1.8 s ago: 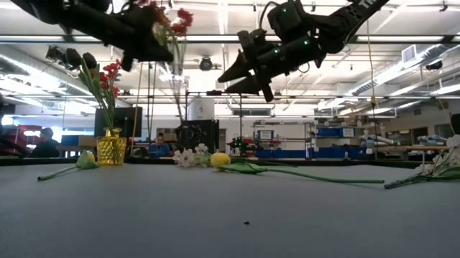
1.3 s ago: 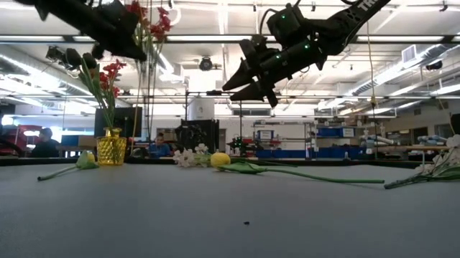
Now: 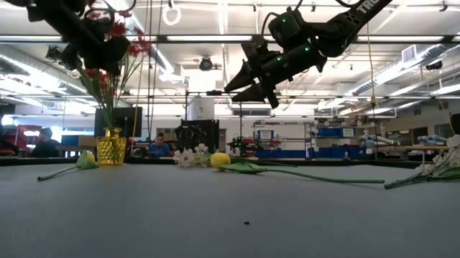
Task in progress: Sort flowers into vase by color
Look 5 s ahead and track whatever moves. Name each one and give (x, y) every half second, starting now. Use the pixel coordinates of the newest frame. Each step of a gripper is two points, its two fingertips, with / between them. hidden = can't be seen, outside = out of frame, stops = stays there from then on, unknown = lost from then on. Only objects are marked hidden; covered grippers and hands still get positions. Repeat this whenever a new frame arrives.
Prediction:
red flower bunch: (121, 64) (119, 80) (119, 83) (117, 84) (116, 85) (115, 86) (115, 86) (115, 86) (115, 82) (113, 82) (111, 83)
robot's left gripper: (118, 74)/(119, 74) (113, 82)/(119, 81) (95, 76)/(111, 75) (82, 57)/(98, 53) (111, 56)/(122, 47) (149, 69)/(156, 59) (145, 84)/(153, 73) (145, 90)/(151, 78) (96, 103)/(95, 88) outside outside
robot's right gripper: (224, 90)/(231, 100) (226, 95)/(235, 108) (225, 95)/(237, 110) (229, 102)/(242, 119) (231, 108)/(245, 123) (258, 122)/(274, 135) (259, 108)/(276, 126) (270, 100)/(291, 118) (212, 55)/(230, 87) (131, 6)/(142, 52) (150, 75)/(173, 105)

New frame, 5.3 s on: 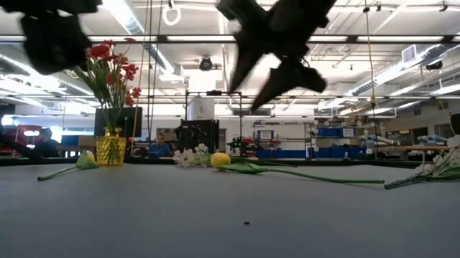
red flower bunch: (109, 83) (101, 81) (98, 80) stops
small white flower bunch: (214, 158) (214, 158) (214, 158) (214, 158) (214, 158) (214, 158) (214, 158) (214, 158) (214, 158) (215, 158) (218, 128)
robot's left gripper: (88, 44)/(79, 11) (135, 54)/(134, 29) (158, 69)/(160, 50) (180, 83)/(186, 69) (183, 92)/(190, 81) (180, 98)/(188, 89) (176, 103)/(184, 95) stops
robot's right gripper: (229, 97)/(251, 112) (223, 64)/(240, 86) (257, 108)/(274, 121) (247, 111)/(259, 123) (244, 133)/(251, 137) (248, 146)/(253, 146) (256, 160)/(259, 158) (262, 160)/(264, 159) (263, 166)/(265, 165) (266, 169)/(266, 169) (251, 134)/(251, 134)

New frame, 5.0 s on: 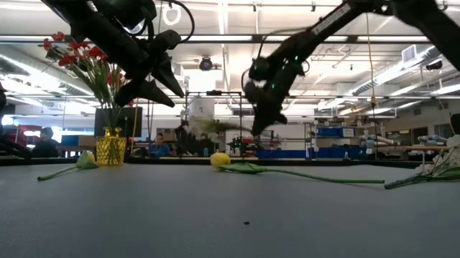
small white flower bunch: (218, 128) (208, 49) (207, 22) (192, 17) (178, 13) hidden hidden hidden hidden hidden hidden
robot's left gripper: (174, 105)/(183, 96) (202, 62)/(208, 48) (208, 37)/(212, 15) (209, 21)/(209, 18) (167, 23)/(167, 22) outside outside outside outside outside outside
robot's right gripper: (251, 134)/(251, 134) (231, 67)/(231, 68) (217, 47)/(218, 48) (216, 45)/(219, 53) (218, 46)/(226, 63) (206, 19)/(214, 44) (191, 27)/(205, 54) (183, 44)/(201, 77) (184, 42)/(201, 74) (183, 38)/(201, 71) (183, 34)/(201, 69)

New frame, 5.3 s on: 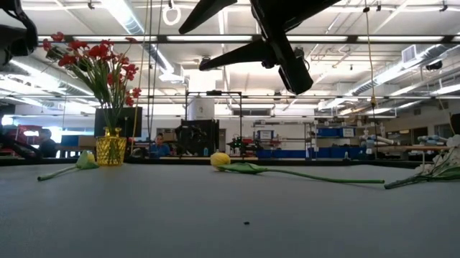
robot's right gripper: (182, 34)/(201, 69) (183, 34)/(201, 69) (181, 32)/(200, 67) (184, 26)/(203, 64) (179, 10)/(199, 49) outside outside outside outside outside outside

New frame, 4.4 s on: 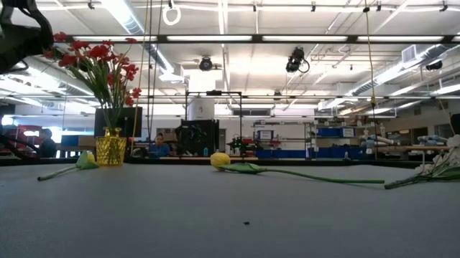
robot's right gripper: outside outside outside outside (322, 31)/(338, 40) (304, 6)/(320, 28) (290, 0)/(305, 22) (321, 37)/(342, 50) (404, 120)/(442, 120) (419, 167)/outside (437, 183)/outside

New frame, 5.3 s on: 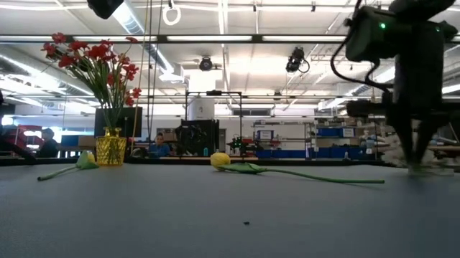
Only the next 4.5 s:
large white flower bunch: (417, 159) (332, 98) (224, 28) (108, 19) hidden hidden hidden hidden hidden hidden
robot's right gripper: (414, 169)/(417, 170) (321, 113)/(322, 113) (234, 1)/(234, 3) outside outside outside outside outside outside outside

